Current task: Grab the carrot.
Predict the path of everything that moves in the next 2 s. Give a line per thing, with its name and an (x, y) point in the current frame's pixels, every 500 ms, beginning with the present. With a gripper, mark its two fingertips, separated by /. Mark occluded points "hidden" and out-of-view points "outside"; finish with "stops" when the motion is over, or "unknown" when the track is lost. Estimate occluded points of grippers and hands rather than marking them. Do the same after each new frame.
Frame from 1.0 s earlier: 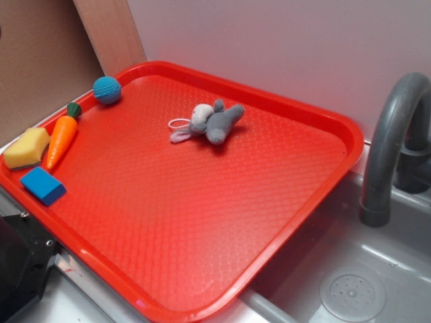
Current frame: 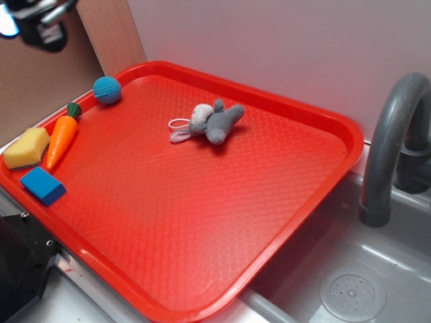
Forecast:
orange toy carrot: (63, 135) (63, 135) (63, 135) (54, 134) (57, 134)
robot's right gripper: (14, 34)/(50, 44) (38, 57)/(87, 58) (29, 110)/(74, 118) (26, 128)/(68, 134) (47, 134)/(77, 139)

